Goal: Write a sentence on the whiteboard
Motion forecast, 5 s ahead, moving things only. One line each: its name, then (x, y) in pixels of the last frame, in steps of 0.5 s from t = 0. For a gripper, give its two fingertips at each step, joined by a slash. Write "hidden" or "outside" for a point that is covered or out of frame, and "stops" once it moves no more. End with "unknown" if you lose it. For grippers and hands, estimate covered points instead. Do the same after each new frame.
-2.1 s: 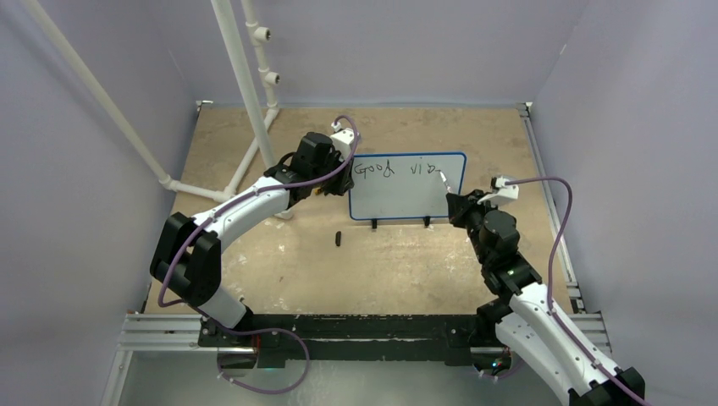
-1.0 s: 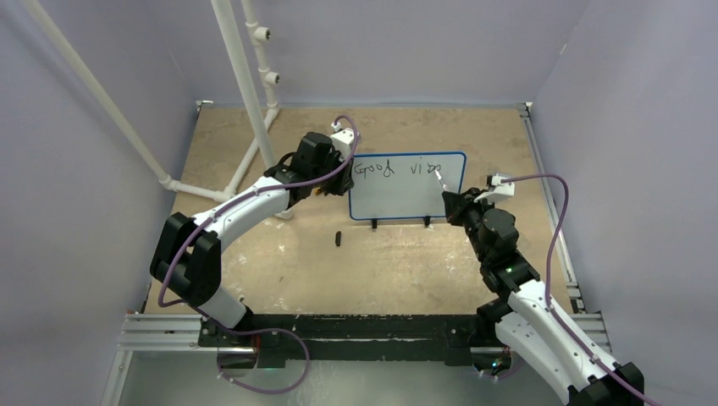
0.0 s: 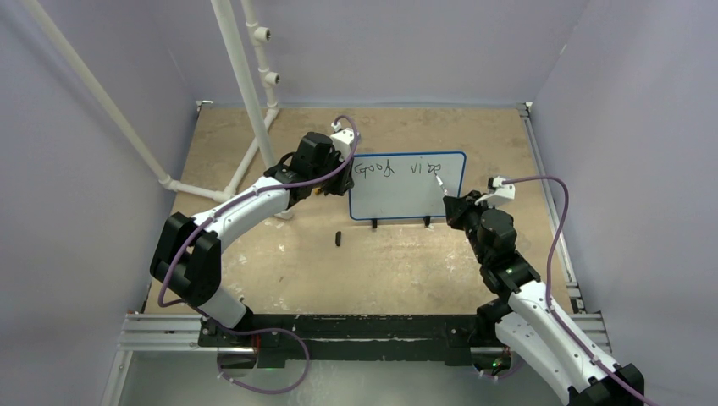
white marker: (444, 193) (447, 193) (449, 190) (451, 189) (451, 188) (452, 187) (451, 191) (453, 194) (450, 196) (442, 192) (422, 196)
robot's right gripper: (448, 197)/(449, 197) (450, 197)/(450, 197) (452, 193)/(453, 193) (455, 192)/(456, 192) (456, 189)/(457, 190) (454, 190)/(455, 190) (453, 193)/(454, 193) (456, 197)/(456, 197) (452, 199)/(453, 199) (452, 196)/(453, 196) (429, 197)/(429, 197)

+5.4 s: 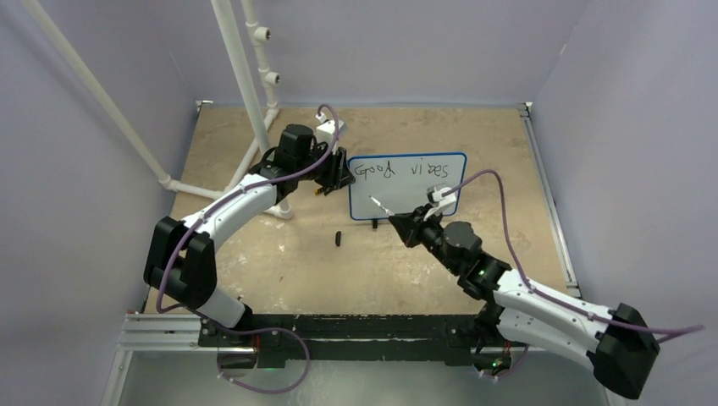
white marker: (388, 213) (376, 207) (373, 206) (376, 203) (376, 201) (375, 203) (376, 210) stops
robot's right gripper: (392, 215)/(392, 215) (379, 211)/(379, 211) (373, 207)/(374, 207) (380, 205)/(381, 205) (379, 202)/(380, 202) (378, 205)/(379, 205) (378, 211)/(378, 211) (382, 213)/(383, 213) (382, 211)/(383, 211) (382, 212)/(383, 212) (388, 214)/(388, 214)

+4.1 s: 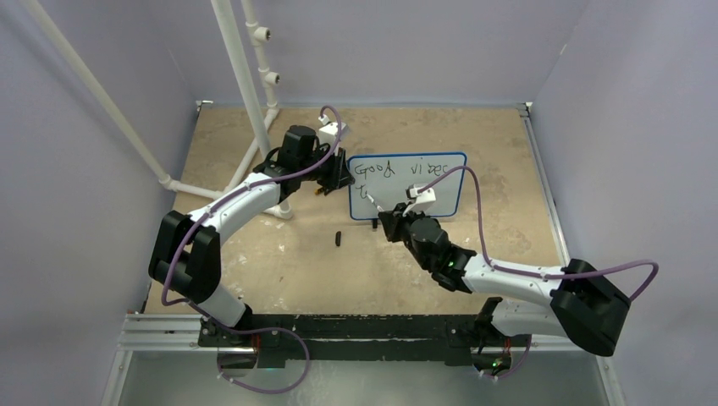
white marker: (379, 210) (380, 209) (381, 209) (383, 209) (386, 209) (389, 210) (392, 210) (394, 209) (393, 211) (396, 209) (400, 207)
robot's right gripper: (382, 211)/(383, 211) (383, 214)/(384, 214) (388, 213)/(388, 213) (383, 210)/(384, 210) (388, 206)/(388, 205) (392, 211)/(393, 210) (396, 212)/(397, 212) (398, 211)/(399, 211) (391, 218)/(392, 218) (395, 210)/(396, 210) (403, 210)/(403, 210)

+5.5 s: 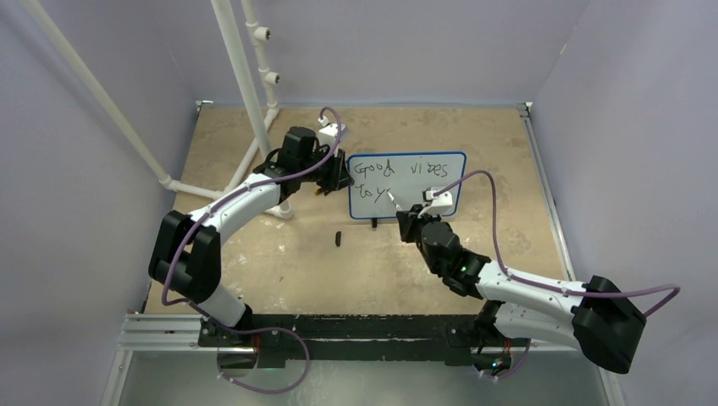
white marker: (397, 209) (400, 211) (402, 208) (403, 204) (403, 205) (404, 209) (406, 209) (408, 206) stops
robot's right gripper: (400, 211)/(401, 211) (403, 213)/(404, 213) (403, 210)/(404, 210) (405, 205)/(406, 205) (405, 208)/(405, 208) (406, 212)/(406, 212) (409, 212)/(410, 212) (410, 208)/(411, 208) (410, 209)/(410, 209) (410, 213)/(411, 213) (415, 212)/(416, 212)

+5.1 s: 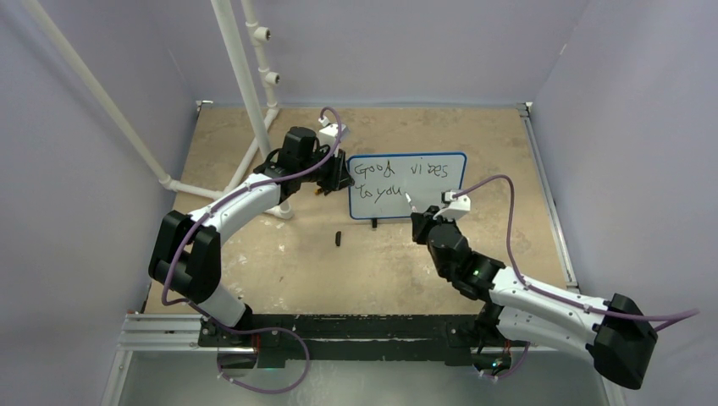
white marker: (413, 210) (413, 212) (413, 210) (416, 202) (421, 195) (423, 195) (422, 195) (415, 197) (401, 202) (389, 206) (389, 206)
black marker cap: (338, 239) (338, 239) (338, 239) (338, 239) (338, 239) hidden hidden hidden (354, 174) (358, 168) (361, 169)
robot's left gripper: (350, 180)/(354, 182) (350, 180)/(354, 182) (350, 180)/(354, 182) (341, 178)/(353, 183) (334, 220)/(348, 224) (336, 236)/(345, 238) (338, 234)/(341, 234) (337, 215)/(339, 215) (351, 164)/(353, 163) (355, 160)/(356, 159) (358, 162)/(359, 162)
robot's right gripper: (415, 213)/(416, 213) (414, 215)/(415, 215) (415, 214)/(416, 214) (419, 201)/(419, 201) (421, 197)/(422, 197) (423, 197)/(423, 197) (423, 198)/(424, 198) (416, 199)/(417, 199) (401, 206)/(402, 205) (390, 209)/(391, 209) (390, 209)/(391, 209)

